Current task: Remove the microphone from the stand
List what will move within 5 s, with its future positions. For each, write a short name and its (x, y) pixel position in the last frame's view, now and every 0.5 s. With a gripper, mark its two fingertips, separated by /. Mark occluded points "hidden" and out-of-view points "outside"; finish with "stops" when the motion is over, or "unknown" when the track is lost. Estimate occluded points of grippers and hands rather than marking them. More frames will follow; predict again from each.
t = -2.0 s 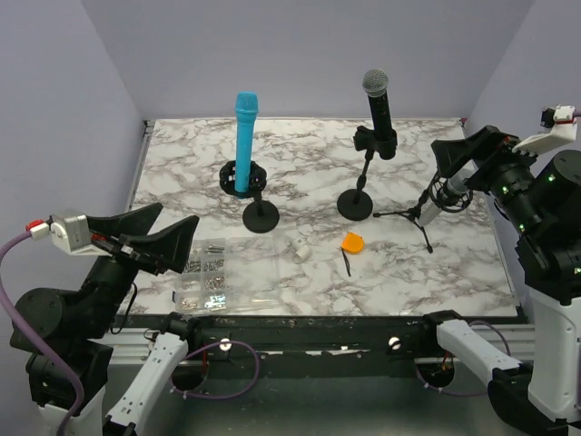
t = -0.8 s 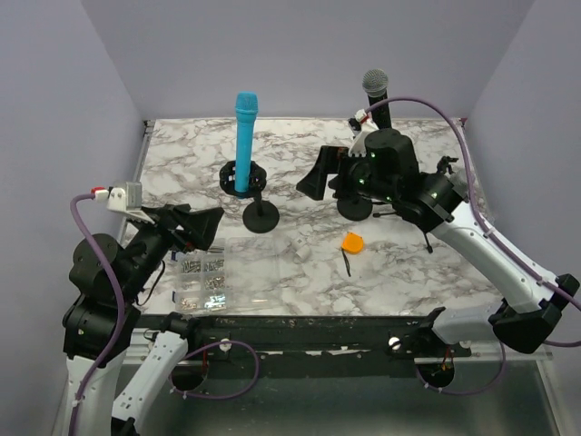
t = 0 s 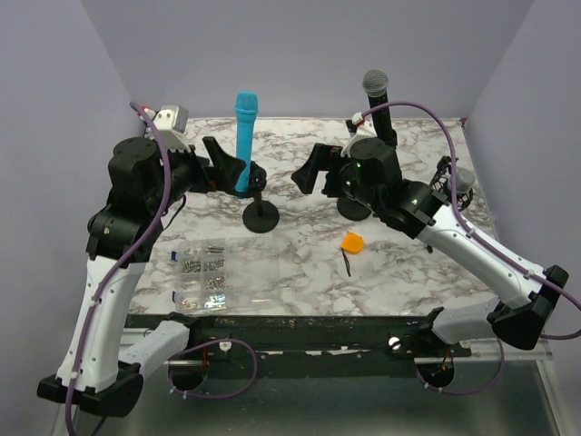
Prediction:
blue microphone: (245, 140) (245, 140) (245, 140) (243, 138) (233, 106) (170, 104) (177, 153) (201, 172) (220, 182) (220, 183) (236, 191)
robot's left gripper: (210, 159)/(244, 161) (226, 139)/(253, 142) (233, 141)/(254, 144) (241, 142)/(252, 143) (231, 107)/(244, 110) (164, 108)/(178, 105) (173, 154)/(184, 151) (201, 170)/(210, 167) (218, 183)/(226, 181) (218, 185)/(226, 183) (217, 186)/(232, 182)
robot's right gripper: (294, 175)/(325, 175) (290, 194)/(318, 188) (309, 202)/(334, 193) (319, 203)/(344, 195) (324, 202)/(350, 194) (325, 204)/(351, 197) (327, 203)/(352, 195) (317, 201)/(343, 194) (311, 202)/(337, 197) (302, 204)/(328, 200) (300, 204)/(325, 200)

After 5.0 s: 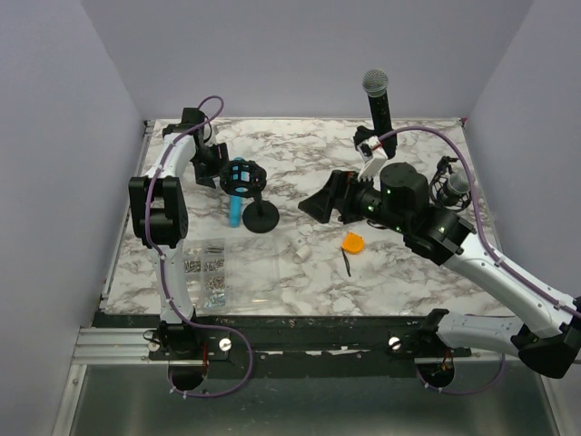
robot's left gripper: (217, 186)/(232, 182) (208, 169)/(229, 163) (192, 147)/(220, 142) (210, 141)/(239, 142) stops
robot's right gripper: (300, 204)/(324, 201) (274, 214)/(297, 214) (255, 195)/(275, 200) (258, 164)/(279, 175) (252, 156)/(275, 168) (252, 161)/(272, 172) (246, 162)/(265, 171) (250, 165)/(265, 171) (253, 165)/(263, 169) (254, 174)/(264, 178) (255, 182)/(267, 185)

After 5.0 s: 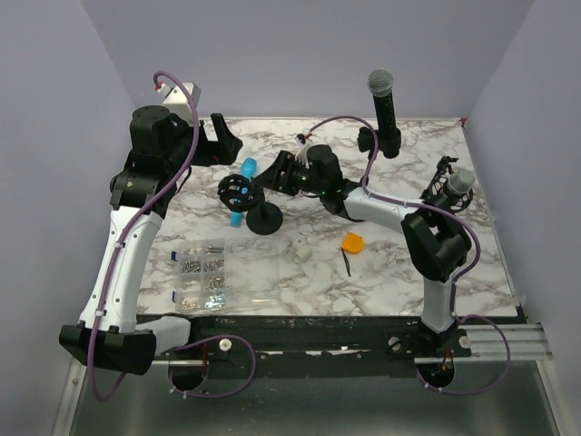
black microphone with mesh head: (385, 108) (383, 111) (387, 109) (385, 108) (382, 110) (384, 110) (383, 111) (383, 111) hidden (371, 109) (360, 111)
black round-base stand with ring clip: (368, 174) (367, 175) (368, 175) (368, 174) (366, 175) (367, 175) (367, 175) (367, 175) (366, 175) (364, 175) (350, 178)
robot's left gripper: (210, 139)/(241, 142) (210, 139)/(242, 142) (215, 140)/(247, 144) (219, 142)/(250, 146) (223, 145)/(254, 149) (235, 149)/(266, 155) (236, 147)/(267, 153) (239, 147)/(269, 154) (240, 147)/(270, 154) (241, 148)/(271, 154) (254, 151)/(277, 158)
robot's right gripper: (255, 182)/(267, 185) (255, 183)/(278, 189) (263, 159)/(289, 160) (252, 137)/(278, 132) (317, 129)/(347, 119) (387, 143)/(430, 143) (367, 132)/(409, 128) (367, 117)/(406, 113) (367, 106)/(400, 102) (368, 110)/(384, 107) (350, 113)/(366, 108)

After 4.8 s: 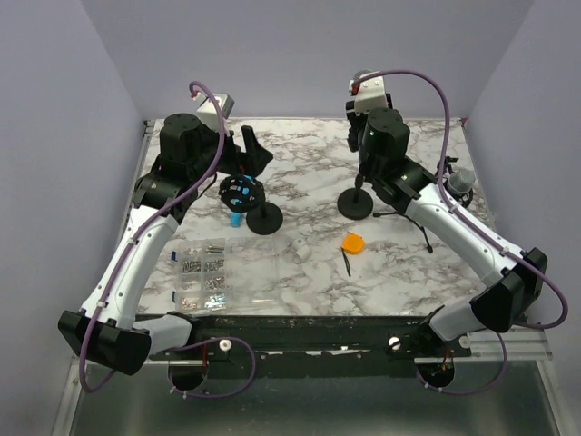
black microphone with mesh head: (370, 109) (344, 115) (322, 119) (320, 119) (320, 119) (321, 119) (321, 118) (318, 115) (314, 116) (312, 118) (314, 112)
black round-base stand with ring clip: (361, 174) (331, 183) (310, 193) (308, 193) stops
robot's left gripper: (243, 148)/(272, 155) (263, 150)/(285, 160) (283, 161)/(303, 178) (289, 166)/(308, 185) (295, 155)/(311, 172) (300, 153)/(314, 168) (304, 151)/(314, 163) (299, 148)/(310, 160) (296, 149)/(312, 166) (300, 152)/(319, 173) (306, 156)/(312, 162)
robot's right gripper: (363, 110)/(379, 106) (332, 118)/(346, 111) (309, 125)/(321, 117) (306, 126)/(318, 118) (307, 126)/(319, 118) (307, 127)/(319, 119) (309, 125)/(321, 117) (303, 119)/(314, 110) (301, 124)/(312, 115) (299, 126)/(310, 116) (299, 121)/(311, 112)

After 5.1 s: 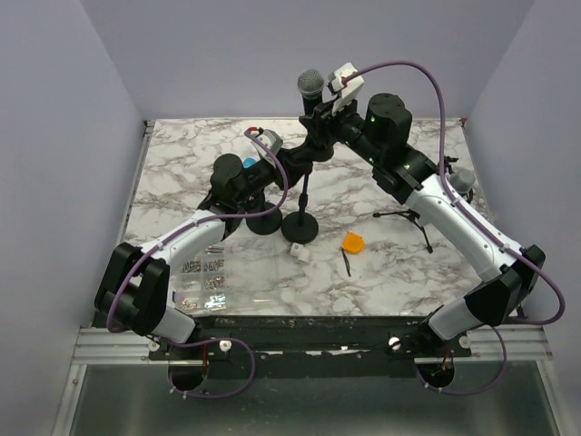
black microphone with mesh head: (315, 110) (400, 64) (367, 125) (348, 162) (341, 175) (339, 180) stops
robot's left gripper: (305, 155)/(312, 162) (302, 152)/(315, 164) (291, 147)/(313, 166) (253, 129)/(283, 152) (254, 136)/(283, 154) stops
robot's right gripper: (300, 116)/(312, 107) (382, 60)/(400, 61) (357, 131)/(370, 130) (339, 163)/(350, 162) (332, 179)/(343, 179) (327, 178)/(348, 179) (341, 158)/(370, 162) (326, 174)/(348, 177) (308, 164)/(321, 174) (302, 161)/(312, 171) (302, 172)/(311, 180)

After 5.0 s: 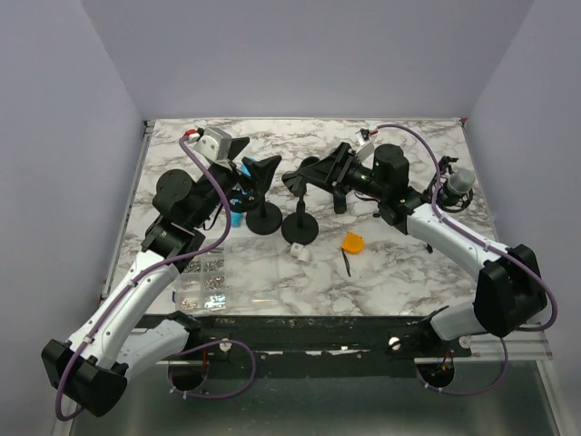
silver microphone: (447, 195) (447, 195) (447, 195) (447, 195) (447, 195) (447, 196) (450, 193) (460, 182) (492, 153) (438, 117) (371, 152)
robot's left gripper: (250, 138)/(279, 154) (251, 139)/(280, 155) (251, 139)/(280, 156) (254, 140)/(282, 157) (257, 142)/(285, 159) (266, 148)/(293, 166) stops
robot's right gripper: (302, 172)/(311, 180) (299, 182)/(309, 190) (308, 171)/(331, 176) (366, 155)/(399, 150) (442, 153)/(484, 166) (443, 177)/(476, 188) (443, 180)/(468, 188) (456, 169)/(477, 176) (499, 131)/(522, 141) (478, 90)/(500, 97) (354, 134)/(372, 133)

